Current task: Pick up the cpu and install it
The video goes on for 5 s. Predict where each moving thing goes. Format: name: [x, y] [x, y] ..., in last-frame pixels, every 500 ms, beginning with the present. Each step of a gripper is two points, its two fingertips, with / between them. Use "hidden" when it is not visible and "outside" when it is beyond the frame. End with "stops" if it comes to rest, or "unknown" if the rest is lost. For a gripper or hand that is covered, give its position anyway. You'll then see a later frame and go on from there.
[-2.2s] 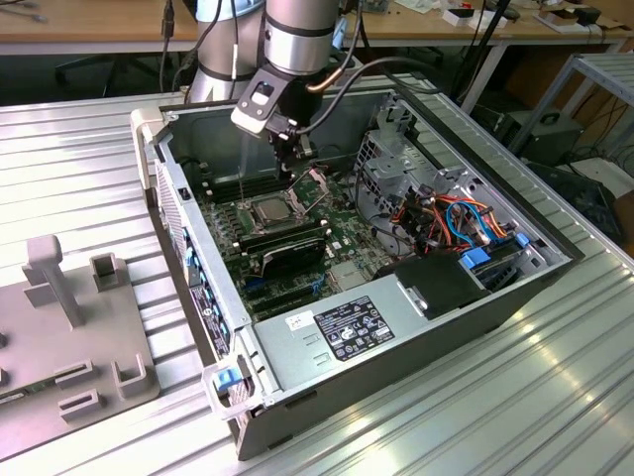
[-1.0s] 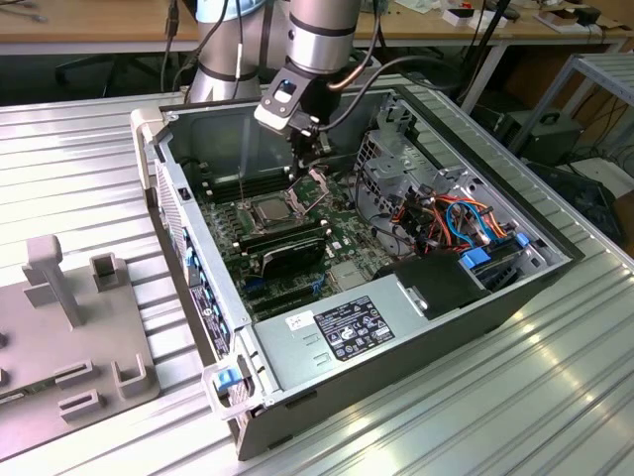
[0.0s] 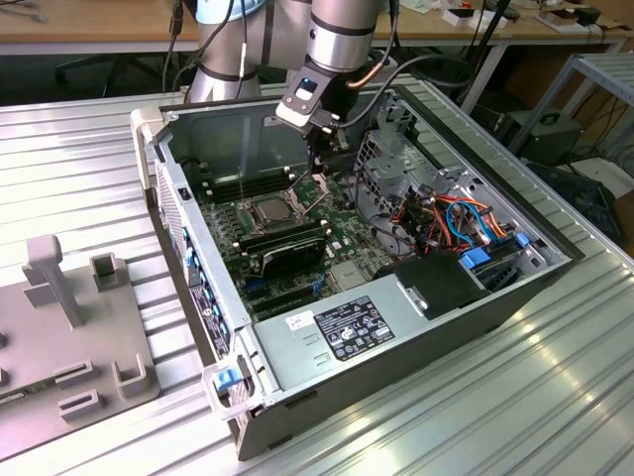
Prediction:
gripper: [317, 170]/[317, 169] [320, 169]/[320, 169] [320, 169]/[320, 169] [320, 169]/[320, 169] [322, 169]/[322, 168] [329, 167]/[328, 167] [336, 167]/[336, 167] [337, 169]/[337, 169] [336, 174]/[336, 173] stops

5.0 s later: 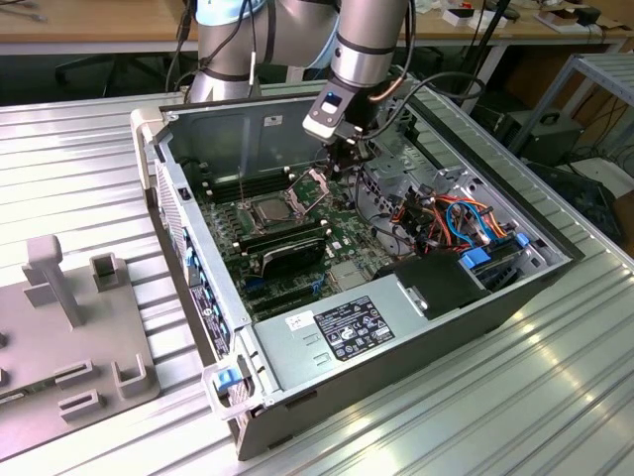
metal CPU socket retention bracket: [308, 191] [305, 191] [301, 190] [293, 193] [279, 203] [273, 208] stops
gripper: [334, 176]/[334, 175] [327, 177]/[327, 177] [319, 179]/[319, 179] [311, 180]/[311, 180] [304, 182]/[304, 181] [300, 182]/[299, 182] [299, 183]/[299, 182] [297, 183]/[297, 183] [297, 183]/[297, 183] [294, 184]/[294, 184] [284, 188]/[284, 188]

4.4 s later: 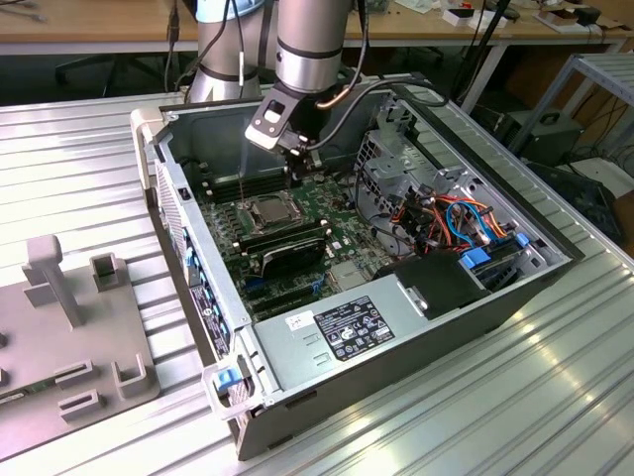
gripper: [295, 184]/[295, 184] [286, 187]/[286, 187] [276, 191]/[276, 191] [269, 195]/[269, 194] [266, 198]/[266, 198] [265, 199]/[265, 198] [265, 199]/[265, 199] [263, 200]/[262, 200] [259, 200]/[259, 200] [258, 204]/[258, 203] [256, 204]/[256, 204]

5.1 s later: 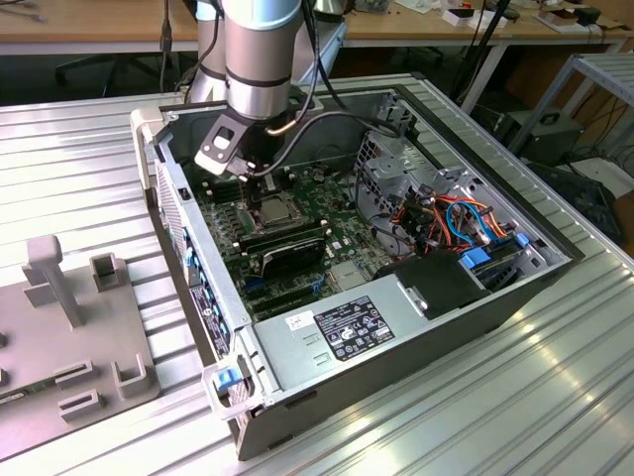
gripper: [256, 204]/[256, 204] [255, 206]/[255, 206] [255, 207]/[255, 207] [255, 208]/[255, 208] [255, 210]/[255, 209] [255, 207]/[255, 206] [255, 204]/[255, 204] [258, 204]/[257, 203] [264, 202]/[264, 202] [271, 201]/[271, 200] [273, 200]/[272, 200]

